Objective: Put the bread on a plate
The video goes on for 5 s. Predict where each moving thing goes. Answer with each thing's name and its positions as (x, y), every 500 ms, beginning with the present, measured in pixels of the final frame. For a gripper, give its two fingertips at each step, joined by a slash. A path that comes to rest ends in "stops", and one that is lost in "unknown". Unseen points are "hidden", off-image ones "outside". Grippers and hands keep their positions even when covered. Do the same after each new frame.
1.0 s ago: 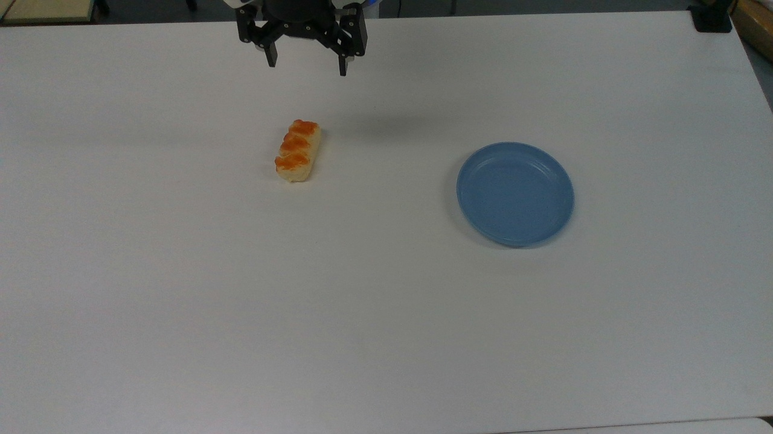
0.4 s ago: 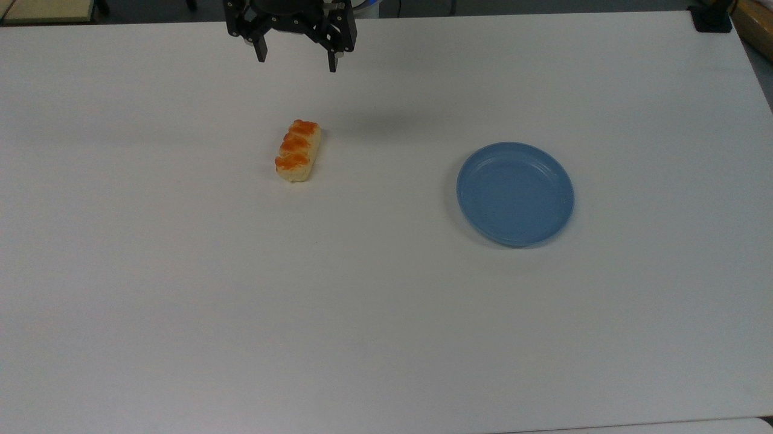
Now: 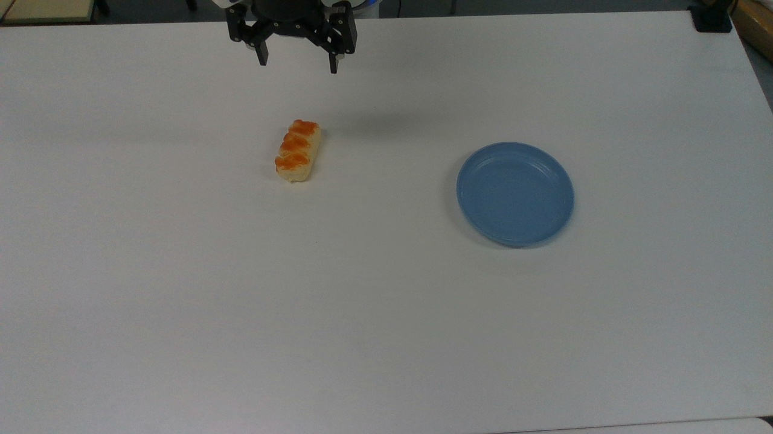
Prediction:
golden bread loaf: (298, 151) (298, 151) (298, 151) (298, 151) (301, 153) (316, 160) (370, 171) (467, 179) (505, 192) (515, 195) (515, 195)
gripper: (268, 64)/(332, 72) (275, 82)/(333, 88) (280, 116)/(333, 122) (275, 131)/(324, 138) (283, 149)/(327, 159) (302, 161)/(327, 168) (355, 172)/(379, 179) (457, 183)/(481, 190) (501, 191)/(530, 200) (500, 180)/(549, 195) (441, 128)/(495, 145)

